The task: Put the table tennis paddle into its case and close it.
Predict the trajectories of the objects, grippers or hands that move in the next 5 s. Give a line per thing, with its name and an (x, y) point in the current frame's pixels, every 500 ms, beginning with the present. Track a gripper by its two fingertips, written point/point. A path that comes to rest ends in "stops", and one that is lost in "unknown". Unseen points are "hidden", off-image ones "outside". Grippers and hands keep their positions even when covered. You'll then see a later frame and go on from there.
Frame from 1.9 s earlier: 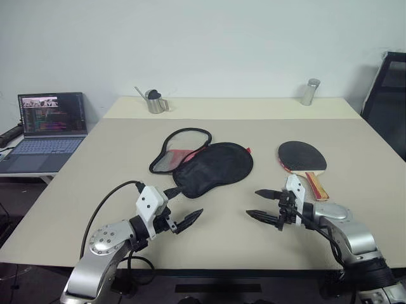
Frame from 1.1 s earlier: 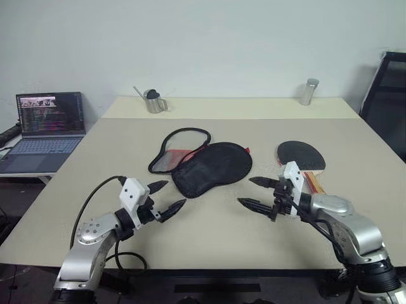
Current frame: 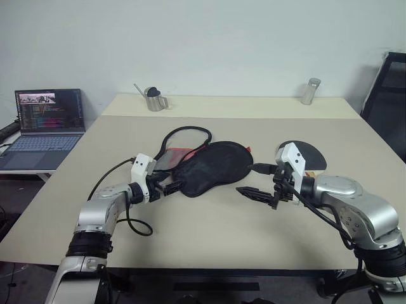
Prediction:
black table tennis paddle: (304, 163) (304, 163) (304, 163) (302, 162) (296, 160) stops
red and black paddle case: (200, 162) (203, 161) (218, 161) (213, 164) (206, 166) (206, 166) (204, 166) (202, 164) (214, 166) (220, 169) (221, 169)
left gripper: (173, 174)/(187, 182) (190, 179)/(195, 184) (223, 176)/(226, 179) (225, 184)/(228, 187) (196, 199)/(212, 207) (172, 189)/(186, 207) (157, 153)/(171, 167) (157, 153)/(172, 168) (169, 159)/(182, 177) (176, 164)/(188, 183) (178, 167)/(189, 187)
right gripper: (247, 167)/(235, 188) (250, 165)/(238, 187) (254, 165)/(242, 187) (255, 165)/(243, 187) (256, 171)/(241, 187) (243, 179)/(227, 187) (235, 185)/(218, 193) (206, 187)/(202, 189) (231, 188)/(228, 191) (246, 190)/(243, 192) (251, 187)/(247, 189)

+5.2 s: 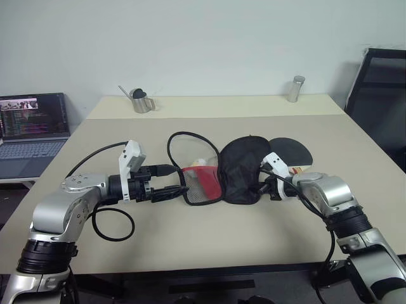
black table tennis paddle: (292, 160) (292, 160) (292, 160) (291, 159) (289, 158) (287, 158) (274, 149) (261, 140) (245, 147) (244, 157) (243, 160)
right gripper: (252, 186)/(249, 188) (250, 182)/(247, 185) (275, 170)/(261, 181) (283, 166)/(272, 179) (289, 163)/(281, 177) (292, 160)/(288, 175) (281, 158)/(276, 168) (270, 155)/(265, 161) (255, 164)/(249, 167) (253, 170)/(245, 175) (250, 163)/(238, 175)

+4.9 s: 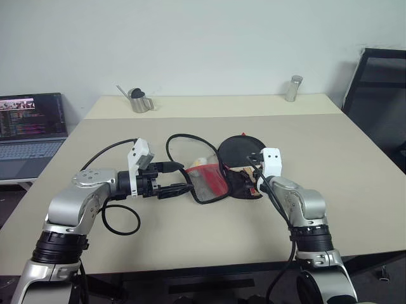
red and black paddle case: (219, 167) (219, 167) (219, 167) (219, 167) (220, 167) (221, 166) (244, 158) (243, 163) stops
left gripper: (185, 166)/(194, 186) (180, 165)/(191, 184) (174, 163)/(188, 181) (160, 180)/(171, 196) (174, 170)/(186, 184) (196, 163)/(207, 181) (235, 136)/(240, 158) (234, 145)/(242, 165) (190, 143)/(198, 163) (182, 143)/(193, 163) (178, 145)/(190, 164)
right gripper: (252, 168)/(241, 175) (252, 161)/(236, 172) (254, 158)/(234, 167) (251, 154)/(241, 179) (257, 153)/(247, 179) (265, 155)/(254, 181) (298, 143)/(284, 167) (296, 148)/(280, 167) (282, 156)/(263, 162) (273, 165)/(255, 168) (261, 169)/(249, 172)

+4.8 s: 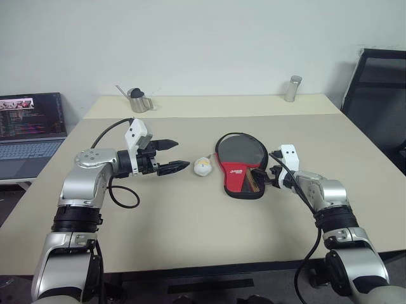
black table tennis paddle: (243, 160) (239, 160) (233, 159) (217, 178) (206, 195) (211, 197) (216, 199) (215, 204) stops
red and black paddle case: (243, 163) (238, 164) (232, 163) (217, 183) (206, 203) (211, 205) (216, 207) (215, 213) (213, 216) stops
white plush zipper keychain: (203, 167) (199, 167) (194, 168) (174, 173) (158, 179) stops
left gripper: (179, 144)/(190, 163) (177, 146)/(188, 165) (167, 164)/(178, 184) (170, 180)/(177, 203) (171, 194)/(175, 221) (175, 193)/(177, 221) (178, 191)/(178, 220) (180, 192)/(179, 221) (179, 196)/(178, 225) (177, 191)/(179, 219) (164, 179)/(173, 202)
right gripper: (268, 168)/(251, 171) (251, 170)/(247, 173) (246, 172)/(242, 174) (233, 189)/(229, 191) (225, 206)/(221, 208) (230, 209)/(226, 211) (236, 212)/(232, 214) (233, 222)/(229, 225) (228, 225)/(221, 229) (234, 200)/(222, 213) (227, 187)/(212, 207)

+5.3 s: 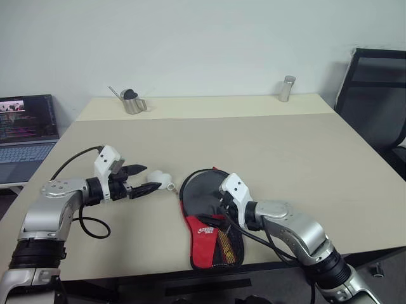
white plush zipper keychain: (159, 180) (161, 180) (163, 179) (163, 179) (168, 172) (187, 158) (207, 154) (228, 150) (261, 163) (259, 168) (265, 176)
left gripper: (148, 168)/(162, 184) (149, 164)/(163, 177) (161, 176)/(171, 184) (164, 179)/(169, 184) (168, 172)/(173, 176) (186, 158)/(190, 162) (206, 153)/(210, 157) (227, 149)/(231, 153) (260, 161)/(263, 167) (254, 159)/(259, 172) (231, 134)/(240, 157)

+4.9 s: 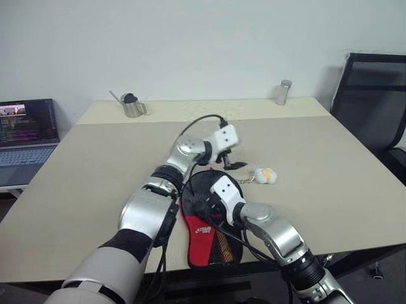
black table tennis paddle: (213, 207) (214, 207) (215, 207) (216, 206) (216, 206) (220, 208) (221, 209) (223, 210) (223, 210) (223, 210) (218, 209)
red and black paddle case: (212, 216) (213, 216) (215, 215) (216, 215) (216, 215) (219, 217) (220, 218) (222, 219) (223, 220) (223, 220) (217, 218)
white plush zipper keychain: (265, 176) (266, 176) (268, 176) (268, 176) (267, 176) (284, 202) (282, 242) (277, 275) (266, 298) (247, 288) (239, 292)
left gripper: (237, 143)/(248, 164) (227, 149)/(236, 170) (222, 168)/(231, 187) (221, 180)/(229, 199) (225, 183)/(232, 204) (228, 185)/(233, 207) (231, 186)/(236, 209) (235, 188)/(239, 210) (237, 189)/(241, 212) (237, 189)/(242, 213) (193, 185)/(204, 208)
right gripper: (209, 194)/(196, 213) (229, 186)/(217, 204) (254, 174)/(242, 191) (268, 169)/(259, 182) (266, 174)/(262, 180) (285, 200)/(281, 208) (287, 239)/(283, 248) (285, 273)/(281, 281) (285, 285)/(279, 303) (265, 191)/(254, 216) (255, 167)/(246, 187)

